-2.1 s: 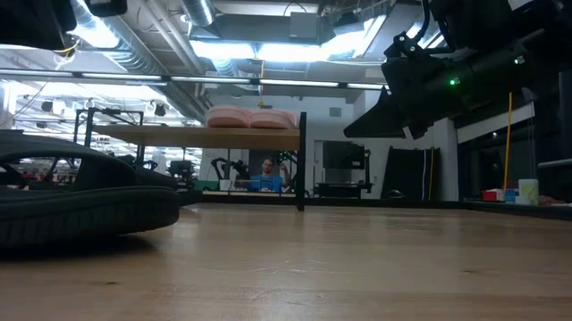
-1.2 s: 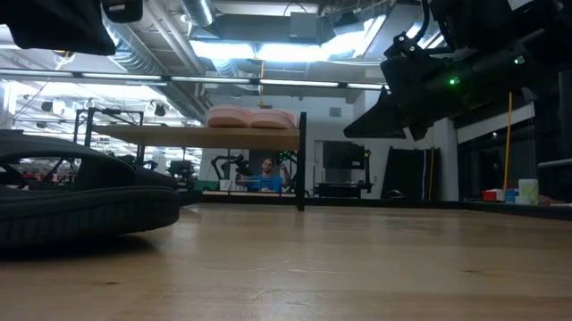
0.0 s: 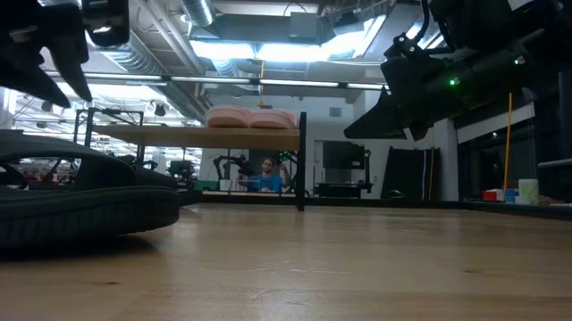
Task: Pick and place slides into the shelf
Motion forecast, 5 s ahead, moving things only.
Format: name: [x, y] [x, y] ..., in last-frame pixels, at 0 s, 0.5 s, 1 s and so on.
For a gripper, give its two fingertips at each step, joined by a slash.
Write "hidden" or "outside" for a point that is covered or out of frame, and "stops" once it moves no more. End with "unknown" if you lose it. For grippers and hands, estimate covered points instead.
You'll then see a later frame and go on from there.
robot's left gripper: [88, 98]/[72, 103] [105, 101]/[89, 107] [109, 107]/[75, 119] [109, 106]/[74, 118] [47, 113]/[1, 131] [38, 112]/outside [39, 113]/outside [62, 109]/[16, 122] [86, 140]/[47, 157] [87, 126]/[45, 143] [102, 151]/[62, 169]

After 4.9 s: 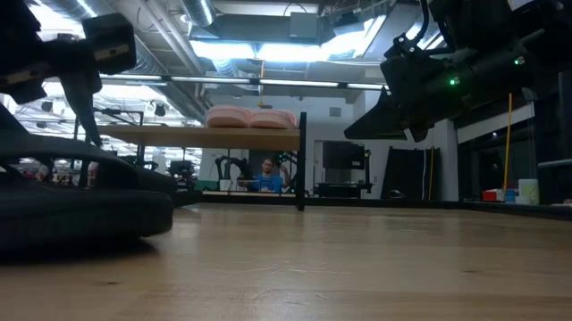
black slide sandal: [63, 194] [63, 194] [80, 183] [98, 177] [112, 172] [119, 146] [137, 88] [154, 57] [165, 55] [169, 73] [174, 90]
robot's left gripper: [97, 144]/[56, 162] [106, 162]/[72, 178] [122, 164]/[119, 166] [142, 158]/[141, 158] [147, 151]/[147, 151] [159, 141]/[159, 141] [171, 67]/[171, 67] [166, 53]/[166, 53] [166, 49]/[166, 49] [165, 64]/[165, 64] [161, 74]/[161, 74]

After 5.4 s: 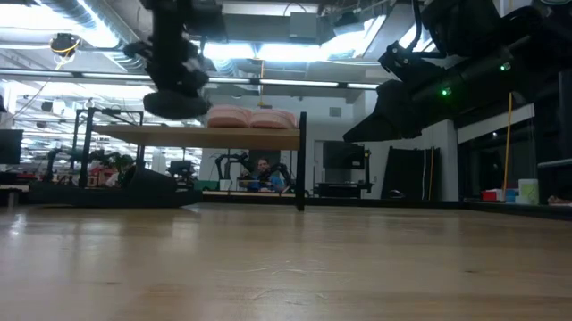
black slide sandal: [177, 104] [176, 113] [177, 115] [180, 115] [182, 115] [182, 115] [186, 115] stops
pink slide sandal: [229, 117] [229, 117] [231, 116] [234, 115] [236, 115] stops
pink slide sandal: [273, 119] [273, 119] [275, 119] [279, 119] [281, 119] [282, 119] stops
robot's left gripper: [165, 97]/[165, 97] [167, 115]/[167, 115] [172, 115]/[172, 115] [175, 116]/[175, 116] [176, 116]/[179, 118] [174, 117]/[182, 121] [174, 119]/[183, 123] [180, 98]/[189, 100] [173, 91]/[179, 94] [173, 92]/[173, 92] [171, 107]/[171, 107]

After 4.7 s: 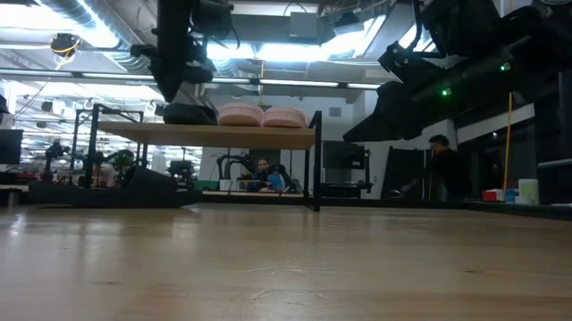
black slide sandal: [189, 114] [189, 114] [194, 114] [205, 114] stops
robot's left gripper: [168, 101]/[168, 102] [173, 109]/[173, 109] [178, 110]/[178, 110] [187, 106]/[187, 106] [186, 96]/[186, 96] [189, 75]/[189, 75] [185, 70]/[185, 70] [157, 95]/[157, 95] [135, 130]/[135, 130] stops

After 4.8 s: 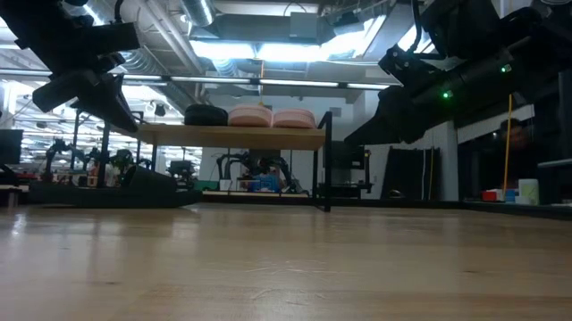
robot's left gripper: [135, 130]/[135, 130] [134, 134]/[134, 134] [138, 143]/[135, 151] [138, 144]/[133, 153] [131, 134]/[123, 142] [109, 132]/[98, 139] [109, 136]/[100, 144] [120, 153]/[111, 162] [142, 154]/[134, 163] [137, 158]/[129, 166] [143, 160]/[136, 167]

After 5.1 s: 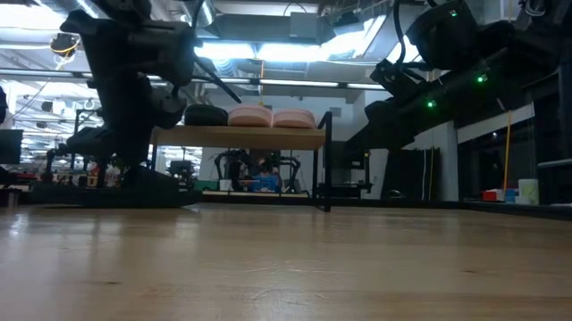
black slide sandal: [118, 190] [119, 190] [119, 190] [121, 190] [158, 139] [189, 89] [189, 53] [173, 65] [161, 81] [153, 92] [149, 100]
robot's left gripper: [144, 160]/[137, 167] [139, 169]/[132, 176] [142, 167]/[136, 173] [140, 170]/[140, 170] [174, 136]/[174, 136] [207, 64]/[207, 64] [193, 31]/[193, 31] [177, 49]/[177, 49] [163, 63]/[163, 63] [151, 80]/[151, 80] [150, 83]/[150, 83]

